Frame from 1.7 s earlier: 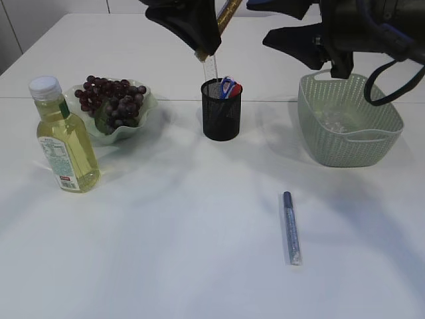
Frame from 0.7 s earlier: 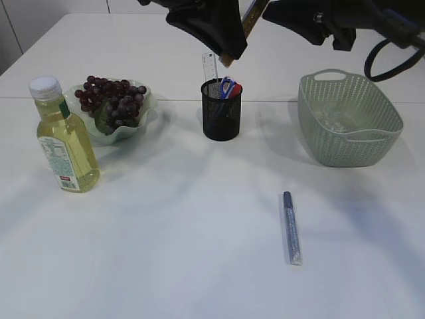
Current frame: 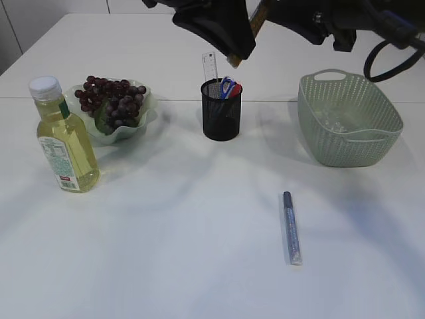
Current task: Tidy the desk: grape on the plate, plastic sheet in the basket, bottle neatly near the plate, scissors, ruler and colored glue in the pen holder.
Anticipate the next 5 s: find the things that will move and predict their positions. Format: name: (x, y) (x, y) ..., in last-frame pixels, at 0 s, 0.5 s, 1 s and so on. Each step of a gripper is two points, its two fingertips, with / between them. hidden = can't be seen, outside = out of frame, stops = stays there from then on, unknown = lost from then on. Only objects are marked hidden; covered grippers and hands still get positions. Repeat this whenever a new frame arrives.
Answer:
gold glitter glue pen: (252, 29) (252, 29) (252, 29) (252, 29) (252, 29) (252, 30) (252, 32) (256, 39) (268, 58) (267, 52) (248, 34)
robot's left gripper: (243, 51)/(248, 51) (243, 51)/(248, 51) (243, 52)/(247, 52) (243, 52)/(248, 52) (243, 52)/(248, 52) (241, 52)/(250, 52) (234, 52)/(255, 52) (220, 49)/(241, 50) (196, 44)/(215, 48) (157, 27)/(175, 36) (151, 24)/(169, 33)
robot's right gripper: outside/(265, 8) outside/(261, 0) outside outside outside outside outside outside/(260, 0) (258, 25)/(265, 27) (257, 35)/(263, 33) (237, 13)/(243, 11)

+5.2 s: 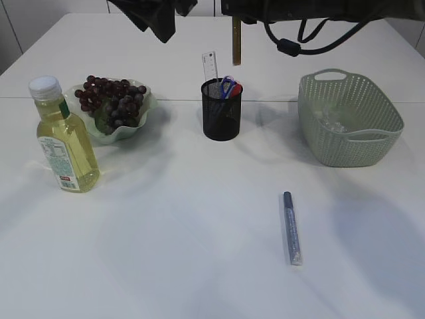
gold glitter glue pen: (236, 25) (222, 29) (223, 35) (220, 60) (216, 98) (215, 104) stops
robot's left gripper: (151, 24)/(168, 33) (151, 24)/(167, 33) (150, 23)/(166, 32) (150, 23)/(166, 32) (150, 23)/(166, 32) (149, 23)/(165, 31) (152, 24)/(167, 33) (154, 24)/(172, 28) outside outside outside
robot's right gripper: (226, 6)/(232, 5) (214, 14)/(220, 14) (214, 24)/(220, 23) (214, 24)/(221, 23) (213, 24)/(222, 23) (197, 36)/(206, 36) (258, 56)/(269, 55) (313, 45)/(328, 45) (291, 88)/(307, 88) (295, 163)/(313, 163) (290, 220)/(308, 222)

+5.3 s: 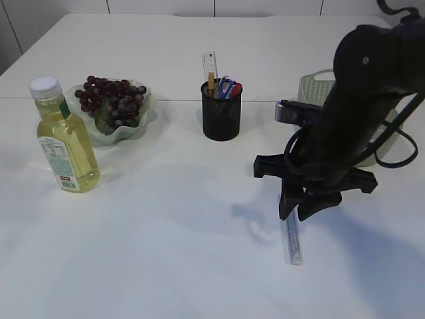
silver glitter glue pen: (292, 228) (292, 228) (292, 228) (292, 228) (292, 228) (292, 228) (292, 228) (290, 223) (281, 206) (251, 151) (226, 76)
robot's right gripper: (280, 212)/(297, 214) (281, 201)/(297, 201) (281, 201)/(299, 200) (281, 216)/(300, 215) (281, 223)/(299, 222) (281, 222)/(296, 221) (283, 222)/(294, 221) (283, 222)/(293, 220) (271, 212)/(281, 210) (244, 152)/(254, 149) (220, 71)/(229, 69)

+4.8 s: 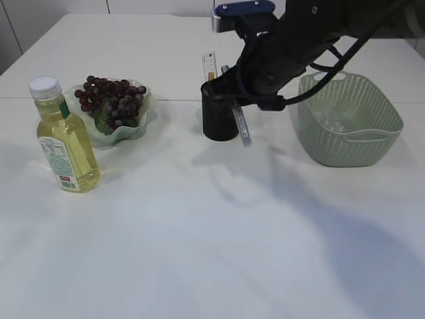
silver glitter glue pen: (236, 105) (224, 60) (220, 34) (215, 44) (214, 50) (215, 60) (217, 84) (218, 105) stops
robot's right gripper: (229, 102)/(238, 99) (213, 33)/(223, 31) (217, 29)/(226, 28) (211, 41)/(220, 39) (211, 43)/(219, 41) (211, 45)/(219, 42) (211, 45)/(219, 42) (206, 49)/(225, 43) (241, 34)/(264, 29) (283, 40)/(309, 35) (321, 16)/(351, 12)

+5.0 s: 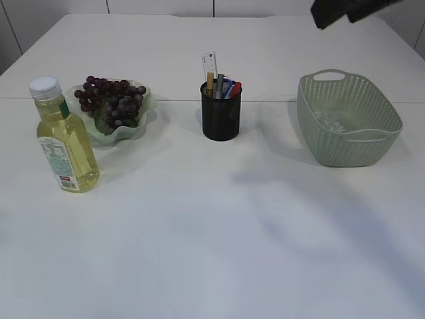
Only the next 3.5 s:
robot's right gripper: (315, 15)/(344, 12) outside outside stops

